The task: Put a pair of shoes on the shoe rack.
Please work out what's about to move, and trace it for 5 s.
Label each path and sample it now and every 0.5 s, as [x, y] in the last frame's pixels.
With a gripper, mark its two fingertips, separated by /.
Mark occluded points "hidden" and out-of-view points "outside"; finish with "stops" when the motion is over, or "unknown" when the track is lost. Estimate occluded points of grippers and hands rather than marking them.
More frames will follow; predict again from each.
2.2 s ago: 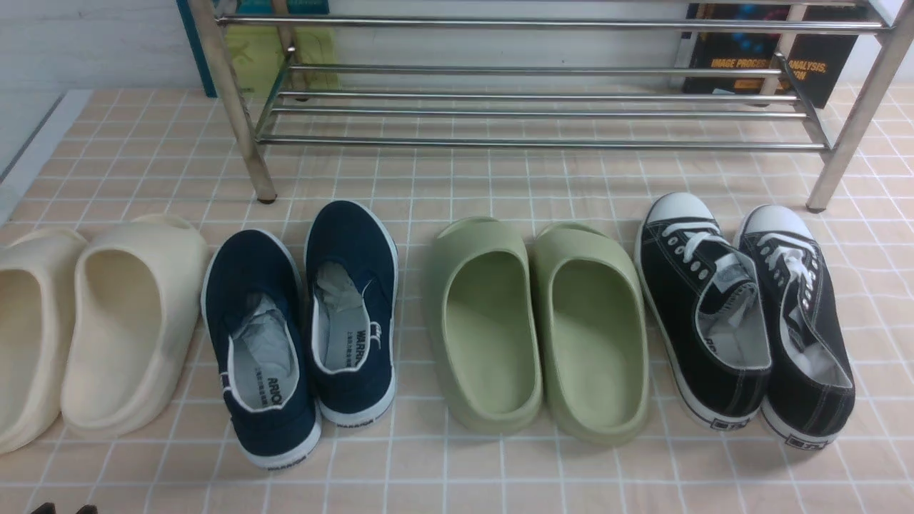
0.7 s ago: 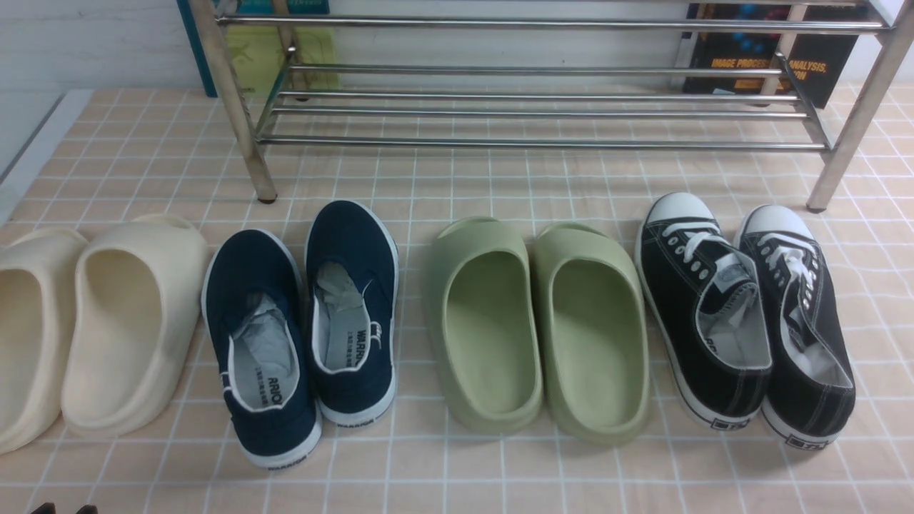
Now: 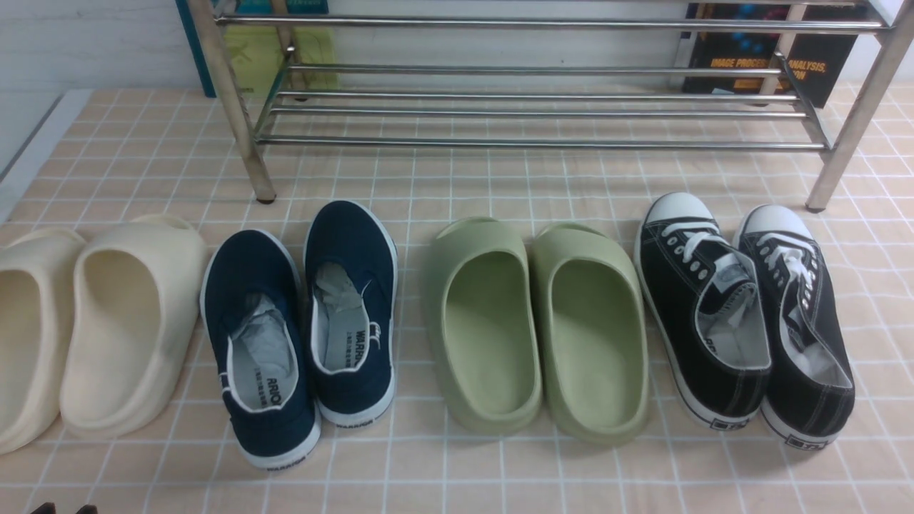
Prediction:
black lace-up sneaker: [703, 310] [703, 310] [703, 310] [703, 310] [704, 309] [711, 223] [702, 137] [682, 96] [662, 87] [658, 91] [655, 90]
robot's right gripper: outside outside [839, 303]/[840, 303] [706, 363]/[723, 357] [678, 375]/[715, 360] [707, 306]/[711, 304] [689, 203]/[693, 202] [660, 146]/[662, 145] [644, 132]/[654, 129] [663, 62]/[709, 50] [713, 155]/[713, 155]

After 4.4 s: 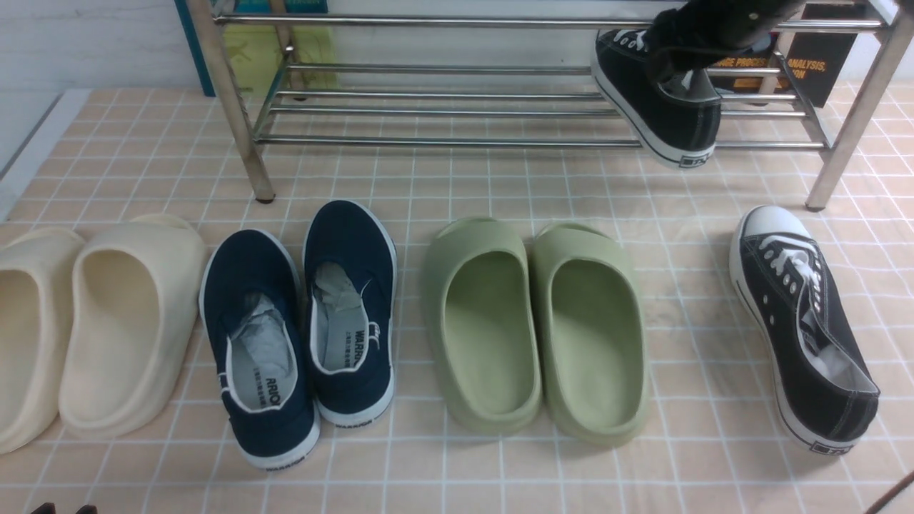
black lace-up sneaker: [804, 328] [804, 328] [804, 328] [804, 328] [804, 313] [813, 237] [788, 153] [767, 112] [748, 98] stops
robot's right gripper: [648, 74]/[692, 63] [726, 150]/[729, 149] [706, 156]/[710, 154] [748, 222]/[802, 213] [779, 353]/[810, 347] [819, 258]/[821, 258] [787, 154]/[788, 153] [750, 105]/[751, 105] [714, 105]/[735, 99] [756, 82]/[799, 67] [817, 106]/[820, 105]

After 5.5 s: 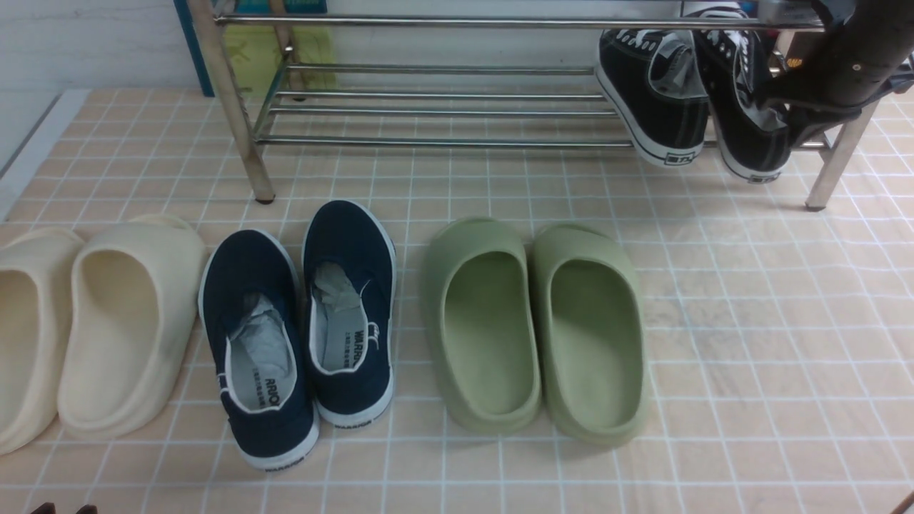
black lace-up sneaker: [741, 96] [741, 94] [740, 92] [742, 93] [745, 95] [748, 96] [749, 99] [751, 101] [751, 101] [750, 101] [721, 100]
robot's right gripper: [786, 141]/[787, 141] [756, 122]/[760, 122] [738, 73]/[775, 75] [626, 120]/[654, 107] [617, 112]/[618, 111] [622, 74]/[664, 60] [641, 110]/[656, 106] [644, 94]/[657, 91] [723, 37]/[760, 27] [840, 177]/[840, 177] [759, 176]/[760, 175]

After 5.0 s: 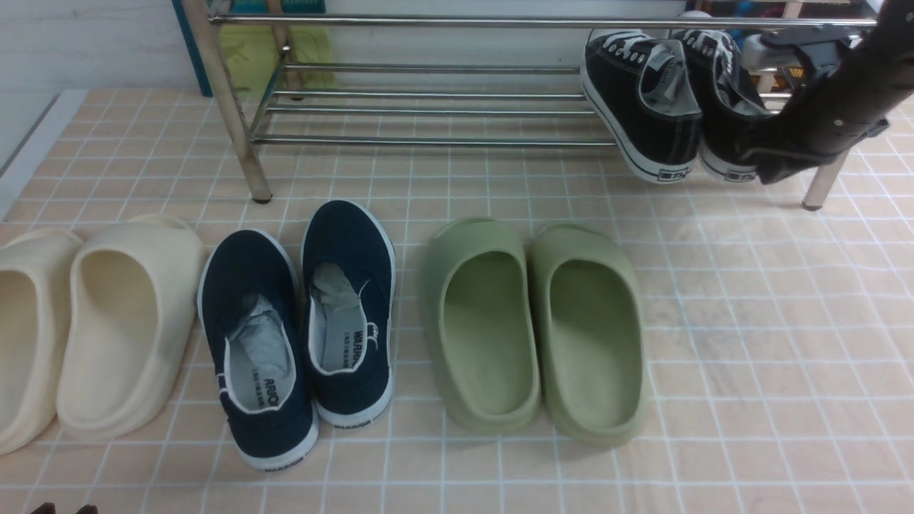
robot's right gripper: [759, 176]/[760, 175] [767, 160]/[769, 160] outside outside outside outside outside outside outside outside outside

